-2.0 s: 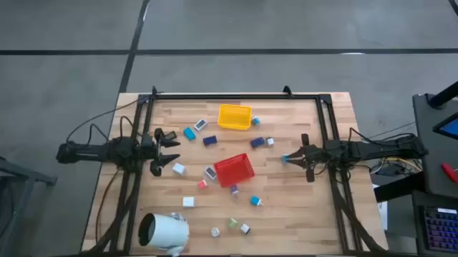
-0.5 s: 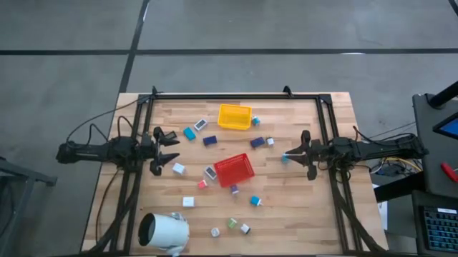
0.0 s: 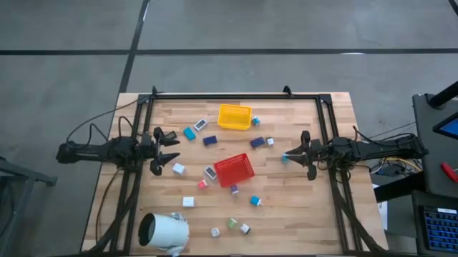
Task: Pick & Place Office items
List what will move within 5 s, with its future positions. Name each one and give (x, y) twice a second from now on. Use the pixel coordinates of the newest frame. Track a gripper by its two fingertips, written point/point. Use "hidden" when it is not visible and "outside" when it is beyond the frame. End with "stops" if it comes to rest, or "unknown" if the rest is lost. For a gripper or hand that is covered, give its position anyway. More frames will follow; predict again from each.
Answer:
robot's left gripper: (180, 142)/(180, 154) (180, 143)/(180, 154) (180, 143)/(181, 155) (180, 142)/(180, 154) (181, 143)/(181, 155) (181, 143)/(181, 156) (183, 146)/(183, 158) (189, 143)/(190, 157) (205, 137)/(207, 150) (208, 130)/(210, 142) (209, 130)/(211, 142)
robot's right gripper: (285, 157)/(285, 154) (285, 156)/(285, 153) (285, 155)/(285, 153) (283, 158)/(283, 158) (280, 157)/(281, 149) (270, 158)/(271, 148) (259, 168)/(259, 157) (261, 169)/(262, 158) (264, 170)/(264, 159) stops

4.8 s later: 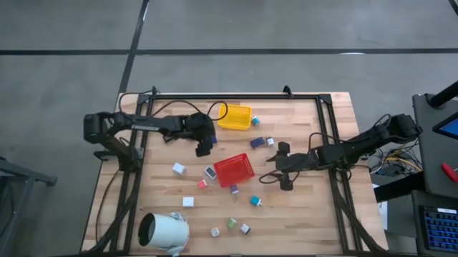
robot's left gripper: (208, 130)/(210, 142) (210, 130)/(211, 142) (210, 131)/(212, 143) (209, 132)/(211, 143) (212, 135)/(213, 146) (211, 136)/(213, 147) (211, 136)/(213, 147) (212, 139)/(213, 144) (212, 138)/(212, 144) (216, 136)/(216, 141) (219, 134)/(220, 140)

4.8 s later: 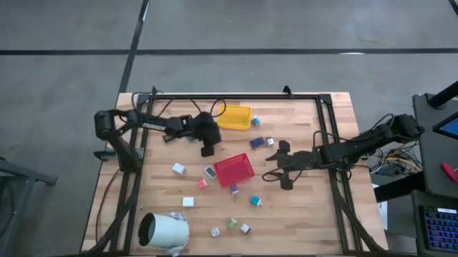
dark purple rectangular stamp: (215, 136) (217, 132) (220, 128) (220, 124) (227, 121) (240, 113) (238, 111) (235, 110) (233, 113) (232, 115) (231, 116)
robot's left gripper: (218, 136)/(219, 142) (220, 131)/(220, 137) (223, 126)/(224, 132) (223, 122)/(223, 129) (230, 118)/(230, 125) (243, 112)/(244, 117) (240, 109)/(241, 115) (236, 108)/(237, 114) (236, 111)/(236, 116) (235, 112)/(235, 118) (233, 114)/(233, 120)

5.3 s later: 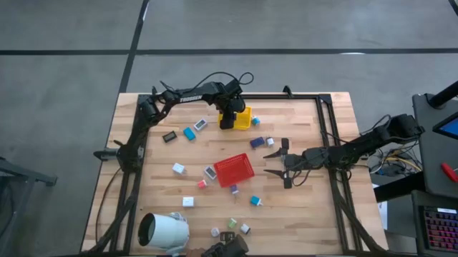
robot's left gripper: (233, 115)/(233, 120) (233, 115)/(233, 120) (233, 115)/(233, 120) (233, 115)/(233, 120) (233, 115)/(233, 120) (233, 116)/(232, 124) (233, 116)/(233, 122) (238, 106)/(238, 113) (234, 102)/(235, 110) (215, 117)/(215, 126) (212, 128)/(212, 137)
robot's right gripper: (263, 170)/(263, 158) (263, 170)/(263, 158) (263, 169)/(263, 158) (263, 169)/(263, 158) (263, 170)/(263, 158) (263, 169)/(263, 158) (263, 169)/(263, 158) (263, 169)/(263, 158) (263, 168)/(263, 157) (262, 163)/(261, 152) (263, 159)/(262, 148)

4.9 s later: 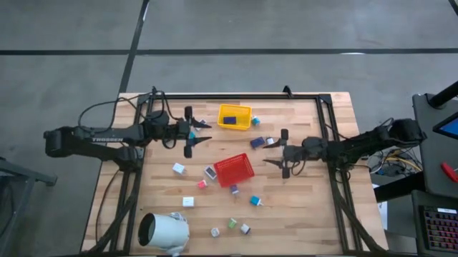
robot's right gripper: (262, 159)/(262, 148) (264, 158)/(264, 147) (264, 148)/(266, 138) (262, 145)/(264, 135) (265, 145)/(266, 135) (258, 146)/(258, 137) (257, 146)/(256, 137) (259, 147)/(258, 138) (259, 148)/(258, 140) stops

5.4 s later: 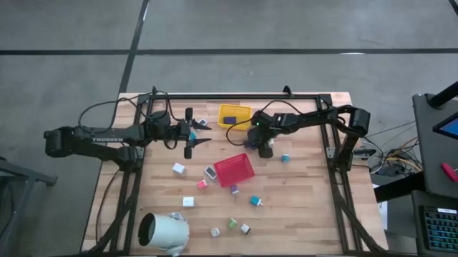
dark purple rectangular stamp: (250, 143) (248, 143) (245, 138) (241, 136) (240, 126) (241, 118) (239, 114) stops
robot's right gripper: (252, 147)/(251, 142) (249, 146)/(248, 141) (245, 143)/(245, 137) (241, 140)/(241, 134) (240, 130)/(240, 124) (242, 122)/(242, 116) (238, 118)/(239, 112) (235, 119)/(235, 114) (235, 119)/(236, 115) (238, 119)/(239, 115) (239, 119)/(240, 115)

